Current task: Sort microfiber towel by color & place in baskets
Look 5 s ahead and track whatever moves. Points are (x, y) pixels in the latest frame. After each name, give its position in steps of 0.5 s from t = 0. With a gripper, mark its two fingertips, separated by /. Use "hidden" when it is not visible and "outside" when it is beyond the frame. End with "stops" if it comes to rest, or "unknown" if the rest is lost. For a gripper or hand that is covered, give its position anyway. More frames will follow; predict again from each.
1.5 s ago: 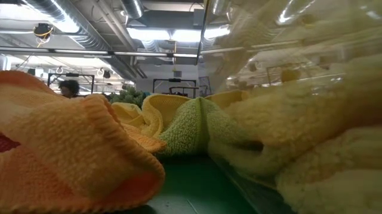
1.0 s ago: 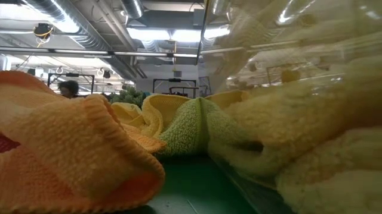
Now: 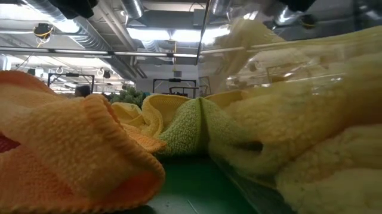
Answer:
orange towel: (73, 146) (73, 146) (73, 146) (72, 149) (70, 152) (72, 127) (96, 74) (163, 113) (165, 97) (174, 59) (262, 23)
pink towel: (18, 146) (18, 146) (18, 146) (16, 147) (13, 150) (15, 146) hidden (126, 103) (89, 132) (90, 141) (93, 141)
robot's left gripper: (89, 16)/(77, 0) (72, 22)/(62, 2) (26, 77)/(2, 59) (50, 87)/(36, 76) (16, 123)/outside (45, 65)/(45, 64) outside outside outside outside outside
robot's right gripper: (289, 71)/(266, 84) outside/(273, 10) outside outside outside outside outside outside outside outside outside

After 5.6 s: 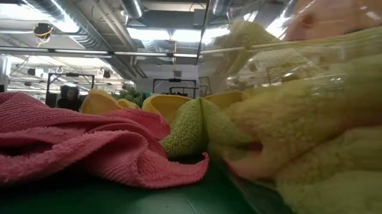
orange towel: (334, 19) (342, 18) (349, 17) hidden hidden hidden hidden hidden hidden hidden hidden
robot's right gripper: outside outside outside (344, 57)/(344, 57) (335, 88)/(335, 88) (340, 112)/(340, 112) (331, 126)/(331, 126) (326, 129)/(327, 129) (320, 125)/(324, 126) (312, 100)/(316, 102) (319, 95)/(322, 96)

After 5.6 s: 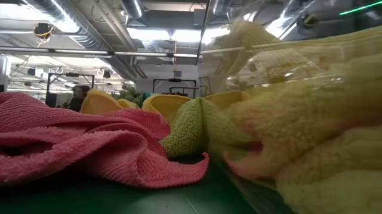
yellow towel: (144, 114) (144, 114) (144, 114) (144, 114) (144, 114) (144, 114) (144, 115) (143, 116) (143, 116) (136, 89) (193, 37)
robot's left gripper: outside outside outside (137, 64)/(134, 60) (129, 104)/(125, 106) (123, 108)/(119, 113) (131, 106)/(128, 112) (126, 123)/(122, 132) (128, 122)/(128, 123) (148, 56)/(148, 56) outside

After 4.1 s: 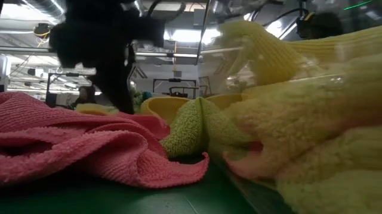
yellow towel: (143, 116) (134, 82) (211, 44) (267, 63) (277, 58) (286, 53) stops
blue-gray towel with teal edge: (164, 107) hidden (171, 105) (171, 105) (171, 105) (171, 105) (171, 105) (171, 105) (171, 105) (171, 108) (172, 109)
robot's left gripper: (132, 116)/(132, 116) (155, 33)/(155, 33) outside outside outside outside outside (194, 29)/(193, 24) (172, 83)/(166, 85) (173, 102)/(166, 106) (186, 102)/(184, 105)

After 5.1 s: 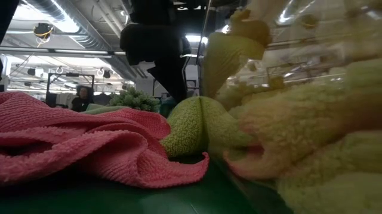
blue-gray towel with teal edge: (172, 109) (183, 89) (191, 68) (190, 59) (190, 51) hidden hidden hidden hidden hidden hidden
robot's left gripper: (185, 103)/(185, 104) (200, 56)/(200, 56) outside outside outside (205, 63)/(205, 63) (197, 86)/(199, 86) (189, 55)/(195, 51) (147, 63)/(150, 62) (123, 100)/(124, 104) (117, 112)/(119, 118)

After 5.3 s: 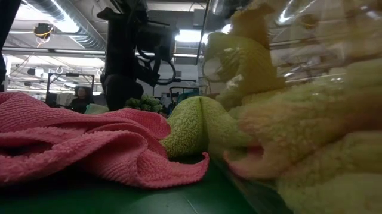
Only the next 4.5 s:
pale green towel: (107, 113) (109, 102) (160, 60) (183, 42) (186, 40) (188, 39) (189, 39) hidden hidden hidden
robot's left gripper: (117, 116)/(117, 120) (123, 95)/(123, 95) (166, 14)/(166, 14) outside outside outside outside outside outside outside
robot's right gripper: (312, 68)/(315, 71) (288, 52)/(288, 57) (258, 23)/(258, 31) outside outside outside outside outside outside (265, 5)/(265, 5)

